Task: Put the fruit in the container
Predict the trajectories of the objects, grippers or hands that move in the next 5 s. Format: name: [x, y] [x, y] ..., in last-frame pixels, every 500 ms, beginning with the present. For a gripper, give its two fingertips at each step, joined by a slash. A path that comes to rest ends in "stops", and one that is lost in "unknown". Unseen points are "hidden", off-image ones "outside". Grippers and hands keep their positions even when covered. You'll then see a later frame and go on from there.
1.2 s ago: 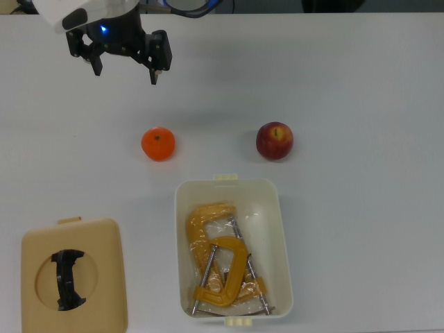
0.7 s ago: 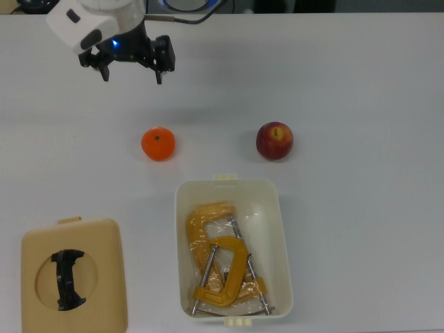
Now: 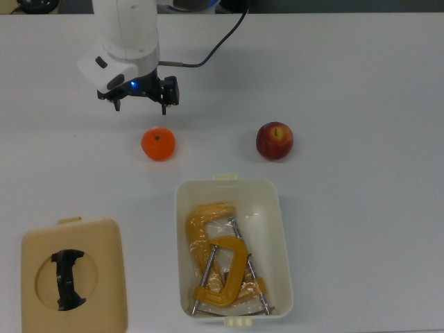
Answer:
orange: [158, 144] [157, 144] [157, 144] [156, 137] [179, 164] [198, 217] [201, 241] stops
gripper: [121, 108]/[163, 112] [135, 131]/[175, 138] [141, 142]/[177, 150] [141, 136]/[176, 145] [166, 160]/[200, 177] [187, 184]/[224, 209] [216, 153]/[260, 169] [249, 132]/[291, 139] [261, 132]/[300, 137] [261, 133]/[295, 138] [260, 137]/[295, 144]

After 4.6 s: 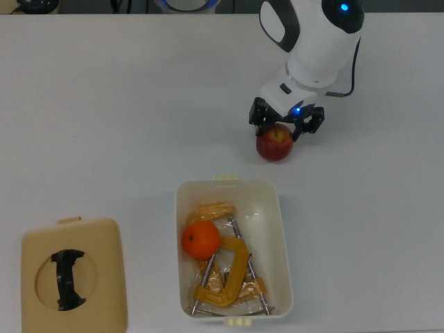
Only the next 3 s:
red apple: [275, 142] [271, 149] [244, 175] [242, 207] [250, 220] stops
gripper: [261, 134]/[294, 139] [255, 138]/[292, 146] [228, 150]/[268, 163] [207, 183]/[247, 205] [203, 177]/[247, 196] [169, 132]/[216, 137] [127, 100]/[176, 107]

